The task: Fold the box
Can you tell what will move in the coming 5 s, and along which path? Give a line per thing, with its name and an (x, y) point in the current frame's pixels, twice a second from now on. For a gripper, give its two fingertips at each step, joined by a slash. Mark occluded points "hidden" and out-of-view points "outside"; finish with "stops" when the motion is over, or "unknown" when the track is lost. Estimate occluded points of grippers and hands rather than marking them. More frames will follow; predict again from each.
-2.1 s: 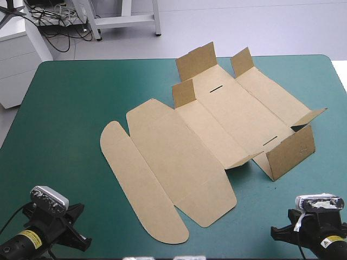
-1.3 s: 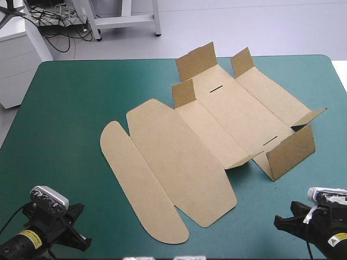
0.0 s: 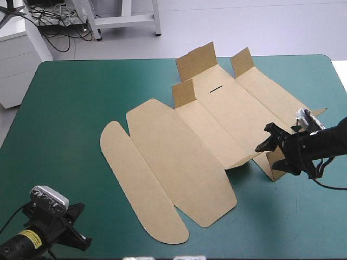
brown cardboard box: (207, 140) (206, 139) (204, 138) (204, 138) (214, 135) (204, 129) (174, 154) (167, 172) (166, 178) stops
right gripper: (256, 150)/(273, 167) (251, 151)/(265, 163) (246, 151)/(257, 159) (245, 150)/(252, 153) (259, 137)/(263, 138) (243, 112)/(247, 112) (197, 111)/(199, 108) (175, 119)/(176, 116) (168, 124)/(168, 115) (175, 109)/(179, 94) (233, 71)/(251, 58)

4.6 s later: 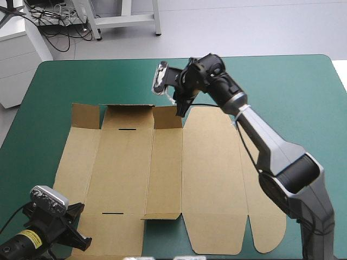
left gripper: (81, 206)/(89, 240) (81, 206)/(89, 240) (81, 206)/(89, 240) (81, 206)/(89, 239) (80, 196)/(89, 225) (89, 175)/(100, 197) (69, 150)/(73, 165) (48, 128)/(46, 138) (29, 139)/(27, 151) (28, 144)/(25, 157) (44, 161)/(36, 171)
right gripper: (178, 104)/(183, 87) (251, 60)/(274, 48) (284, 129)/(303, 114) (307, 195)/(322, 179) (281, 211)/(296, 196) (266, 212)/(280, 196) (264, 212)/(278, 196) stops

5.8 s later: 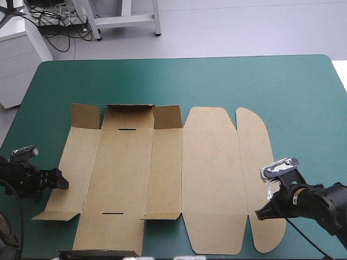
brown cardboard box: (166, 178) (166, 178) (169, 177) (175, 176) (175, 178) (180, 169) (190, 165) (202, 167) (214, 170) (226, 173) (218, 168)
left gripper: (68, 185)/(53, 193) (77, 174)/(61, 189) (91, 175)/(80, 184) (95, 179)/(90, 183) (91, 177)/(89, 180) (104, 135)/(101, 137) (143, 102)/(141, 100) (170, 97)/(169, 94) (192, 100)/(191, 97) (214, 103)/(214, 99) (200, 96)/(200, 93)
right gripper: (263, 212)/(277, 196) (262, 213)/(276, 197) (261, 212)/(276, 196) (262, 212)/(276, 196) (262, 213)/(276, 196) (261, 212)/(276, 196) (262, 213)/(276, 196) (268, 204)/(281, 188) (275, 193)/(289, 176) (283, 181)/(296, 164) (308, 159)/(321, 137)

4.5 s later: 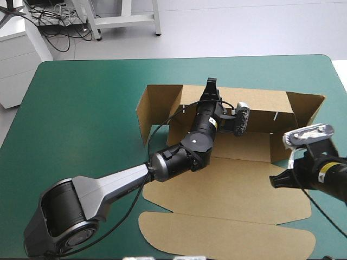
brown cardboard box: (228, 173) (217, 168) (219, 167) (219, 167) (219, 167) (219, 167) (219, 167) (219, 168) (216, 167) stops
left gripper: (216, 103)/(216, 100) (200, 96)/(200, 93) (201, 97)/(201, 94) (201, 97)/(201, 94) (201, 97)/(201, 94) (201, 97)/(201, 94) (201, 97)/(201, 94) (201, 98)/(201, 95) (201, 101)/(201, 97) stops
right gripper: (284, 180)/(297, 162) (309, 158)/(322, 135) (305, 147)/(312, 129) (298, 108)/(306, 89) (297, 80)/(303, 66) (294, 75)/(299, 65) (283, 81)/(289, 74) (281, 85)/(286, 79) (281, 93)/(286, 87) (279, 105)/(283, 99) (277, 119)/(279, 112)

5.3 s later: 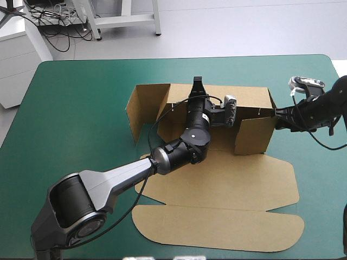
brown cardboard box: (214, 168) (214, 168) (214, 167) (216, 167) (219, 166) (224, 165) (220, 167) (214, 171) (207, 174) stops
left gripper: (201, 101)/(201, 98) (201, 101)/(201, 97) (201, 101)/(201, 97) (201, 101)/(201, 97) (204, 104)/(205, 94) (212, 113)/(213, 87) (177, 108)/(182, 87) (130, 99)/(139, 89) (83, 91)/(97, 92) (68, 92)/(79, 95) (61, 96)/(67, 100)
right gripper: (275, 127)/(277, 120) (265, 134)/(266, 129) (258, 120)/(264, 127) (258, 119)/(268, 122) (255, 115)/(267, 115) (250, 104)/(260, 106) (247, 105)/(256, 106) (245, 108)/(253, 109) (244, 112)/(250, 112) (242, 107)/(253, 108) (241, 100)/(257, 102)

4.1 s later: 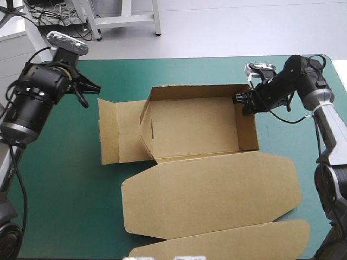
brown cardboard box: (206, 175) (206, 174) (206, 173) (205, 173) (205, 173) (207, 167) (213, 148) (214, 139) (209, 136) (205, 135) (201, 136)
left gripper: (73, 89)/(87, 92) (66, 93)/(76, 96) (59, 96)/(65, 101) (58, 97)/(62, 102) (61, 97)/(65, 102) (61, 97)/(65, 101) (66, 95)/(70, 102) (91, 90)/(91, 102) (120, 86)/(115, 97) (131, 79)/(124, 91) (142, 75)/(133, 86)
right gripper: (243, 113)/(249, 112) (242, 106)/(254, 107) (241, 99)/(258, 101) (236, 112)/(253, 114) (236, 121)/(243, 120) (244, 119)/(248, 118) (257, 101)/(261, 99) (263, 91)/(267, 90) (258, 90)/(262, 89) (251, 93)/(255, 91) (245, 95)/(249, 94)

